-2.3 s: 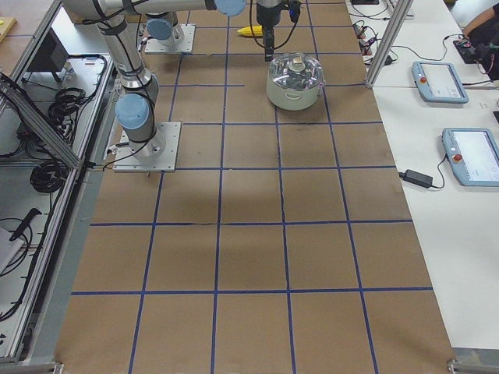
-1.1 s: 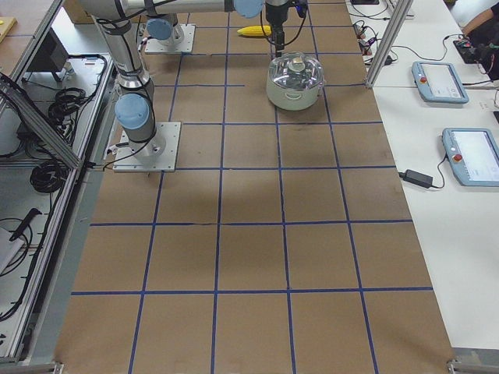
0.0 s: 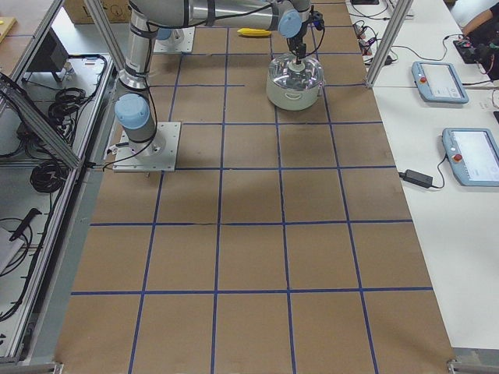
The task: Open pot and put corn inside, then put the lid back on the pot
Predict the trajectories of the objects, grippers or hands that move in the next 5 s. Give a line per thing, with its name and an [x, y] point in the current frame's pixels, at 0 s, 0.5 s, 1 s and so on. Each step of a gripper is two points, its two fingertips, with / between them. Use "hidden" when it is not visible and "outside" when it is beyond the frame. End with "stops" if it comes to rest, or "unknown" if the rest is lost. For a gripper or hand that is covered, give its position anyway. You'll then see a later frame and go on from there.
glass pot lid: [296, 70] [296, 70] [296, 70] [296, 70] [296, 70] [296, 70] [296, 70] [296, 70] [299, 69] [307, 67] [315, 65]
robot's left gripper: outside outside outside outside [259, 1]/[260, 10] [255, 8]/[255, 17] [252, 13]/[253, 22] [251, 15]/[252, 23] [254, 15]/[254, 24] [257, 21]/[257, 29] [260, 26]/[259, 31]
robot's right gripper: [292, 51]/[298, 63] [290, 55]/[297, 67] [289, 57]/[296, 69] [291, 56]/[298, 67] [296, 54]/[302, 66] [295, 56]/[301, 67] [295, 59]/[300, 67] [295, 61]/[299, 68] [298, 59]/[302, 66] [308, 50]/[312, 57] [317, 53]/[320, 61]

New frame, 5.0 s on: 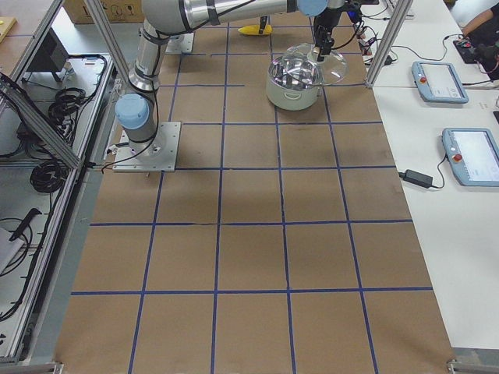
glass pot lid: [315, 65] [315, 78] [314, 89] [318, 91] [324, 90] [329, 89] [331, 86] [324, 80] [313, 73] [305, 69] [302, 69]
yellow corn cob: [255, 30] [259, 24] hidden hidden hidden [295, 76] [295, 82] stops
robot's left gripper: [260, 26]/[259, 31] [265, 22]/[264, 25] [276, 20]/[277, 23] [293, 32]/[294, 35] [302, 54]/[302, 57] [303, 57]/[303, 66] [304, 35]/[303, 47] outside/[284, 6] outside stops
robot's right gripper: [317, 53]/[320, 61] [319, 65]/[321, 74] [319, 78]/[321, 87] [320, 78]/[322, 87] [326, 77]/[328, 86] [332, 76]/[334, 85] [334, 73]/[337, 83] [330, 64]/[332, 73] [316, 57]/[318, 66] [307, 58]/[308, 66] [303, 60]/[305, 68]

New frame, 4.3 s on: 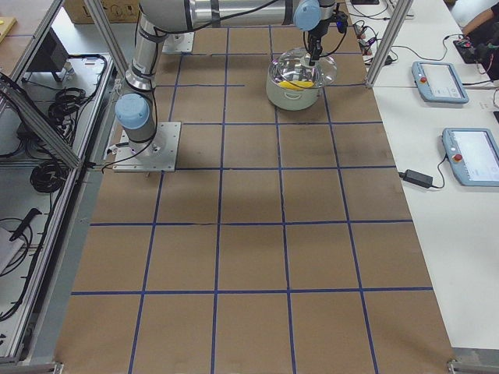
glass pot lid: [306, 69] [303, 69] [300, 69] [298, 70] stops
robot's right gripper: [310, 57]/[311, 65] [304, 60]/[306, 68] [301, 58]/[303, 66] [299, 58]/[301, 65] [299, 59]/[300, 66] [298, 60]/[299, 67] [298, 61]/[299, 68] [297, 61]/[299, 68] [297, 60]/[299, 68] [297, 56]/[299, 69] [298, 54]/[301, 67]

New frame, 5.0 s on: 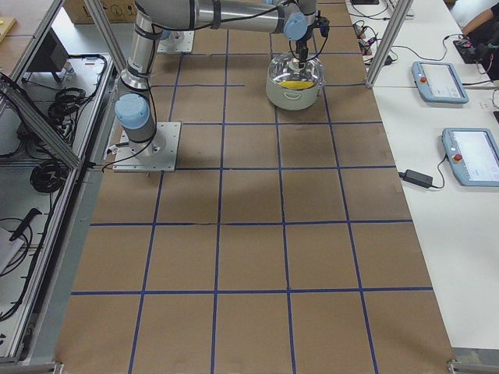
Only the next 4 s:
robot's right gripper: [298, 54]/[301, 67] [303, 47]/[306, 61] [296, 39]/[299, 53] [263, 35]/[263, 50] [261, 36]/[262, 51] [275, 31]/[277, 47] [288, 31]/[291, 46] [284, 41]/[287, 56] [282, 42]/[285, 58]

